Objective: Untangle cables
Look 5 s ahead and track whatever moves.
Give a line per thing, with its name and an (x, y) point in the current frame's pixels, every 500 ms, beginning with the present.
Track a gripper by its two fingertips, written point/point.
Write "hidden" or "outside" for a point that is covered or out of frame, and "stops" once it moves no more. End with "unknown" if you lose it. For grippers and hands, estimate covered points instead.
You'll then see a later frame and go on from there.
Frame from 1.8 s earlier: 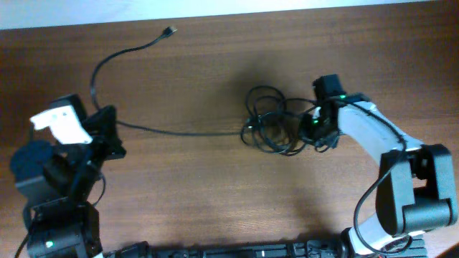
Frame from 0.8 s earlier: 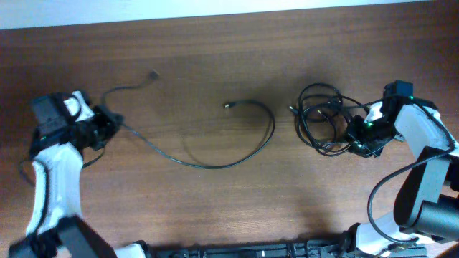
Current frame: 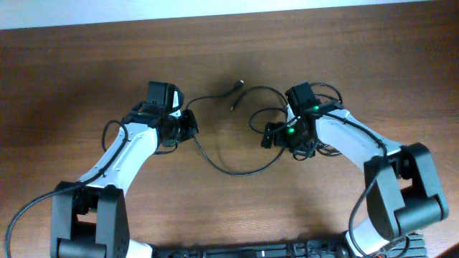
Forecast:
black cable: (237, 130) (231, 125) (225, 120) (237, 116) (316, 72) (443, 97) (437, 123) stops
black cable: (325, 122) (325, 122) (325, 122) (325, 122) (325, 122) (325, 122) (325, 122) (325, 122) (303, 128) (280, 136) (266, 141)
thin black cable: (321, 119) (321, 119) (321, 119) (321, 119) (321, 119) (321, 119) (321, 119) (321, 119) (299, 126) (275, 134) (261, 139)
robot's left gripper: (195, 129)/(195, 129) (219, 129)/(219, 129) (232, 135)/(232, 135) (206, 138)/(222, 117) (164, 135)/(191, 119) (141, 123)/(173, 109) (138, 123)/(171, 109) (138, 125)/(171, 111) (132, 131)/(166, 116) (132, 132)/(166, 117) (207, 128)/(232, 126)
robot's right gripper: (263, 145)/(292, 151) (238, 161)/(259, 150) (227, 160)/(252, 153) (253, 153)/(253, 153) (354, 19)/(354, 19) outside (440, 101)/outside (435, 49)/outside (294, 104)/(320, 107) (236, 153)/(257, 147) (296, 109)/(331, 116)

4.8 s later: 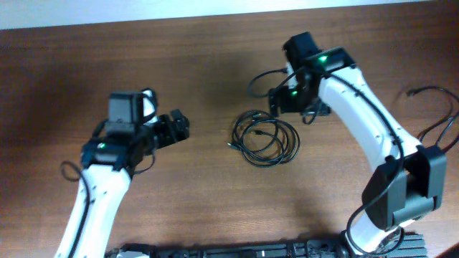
black cable: (266, 140) (266, 143) (267, 145) (267, 147) (263, 128) (262, 97) (291, 68) (349, 69) (329, 75) (319, 78) (316, 80)
thin black cable: (261, 138) (262, 141) (262, 144) (263, 145) (232, 141) (190, 136) (187, 138) stops
robot's left gripper: (155, 133)/(186, 121) (234, 140)/(244, 140) (234, 141)/(241, 141) (233, 141)/(241, 141) (209, 140)/(219, 138) (152, 146)/(168, 137) (139, 152)/(168, 137) stops
robot's right gripper: (272, 114)/(307, 113) (290, 125)/(312, 128) (269, 134)/(283, 132) (274, 137)/(288, 134) (274, 120)/(274, 120) (355, 49)/(355, 49) outside outside (382, 1)/(383, 1) (333, 47)/(360, 48) (317, 71)/(331, 63)

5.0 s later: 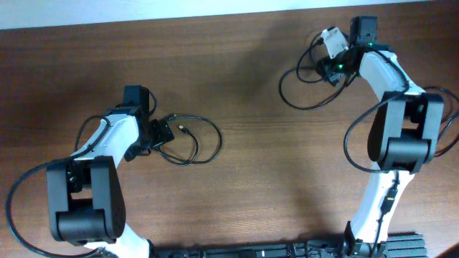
black cable: (316, 80) (328, 67) (341, 53) (345, 47) (341, 45) (398, 40) (417, 39) stops
robot's left gripper: (137, 154)/(167, 139) (137, 154)/(167, 139) (137, 154)/(166, 139) (137, 154)/(166, 139) (137, 154)/(166, 139) (137, 154)/(166, 139) (137, 154)/(166, 139) (134, 147)/(163, 134) (79, 116)/(111, 93) stops
robot's right gripper: (317, 71)/(331, 63) (330, 29)/(330, 29) (386, 17)/(388, 17) (355, 54)/(380, 69) (358, 59)/(367, 65) (432, 58)/(432, 59) (420, 41)/(443, 63) (257, 72)/(290, 75) (182, 145)/(215, 155) (187, 149)/(211, 170) (189, 151)/(209, 164)

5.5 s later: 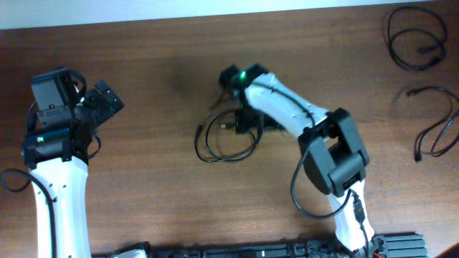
thin black cable: (228, 138) (227, 138) (227, 136) (253, 117) (309, 80) (336, 62) stops
robot's right gripper: (250, 132)/(281, 129) (210, 141)/(225, 168) (213, 153)/(223, 175) (264, 150)/(264, 150) (336, 62)/(337, 63) (352, 78)/(372, 95) (393, 85)/(429, 113) (357, 160)/(396, 172) (350, 151)/(390, 157) (335, 139)/(369, 140) (329, 137)/(361, 139)

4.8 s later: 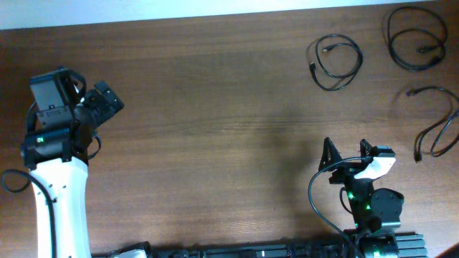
robot's left gripper: (79, 117)/(111, 93) (79, 117)/(111, 93) (79, 116)/(112, 93) (58, 171)/(103, 152) (83, 205)/(124, 193) (107, 156)/(142, 147) (118, 153)/(157, 151) stops

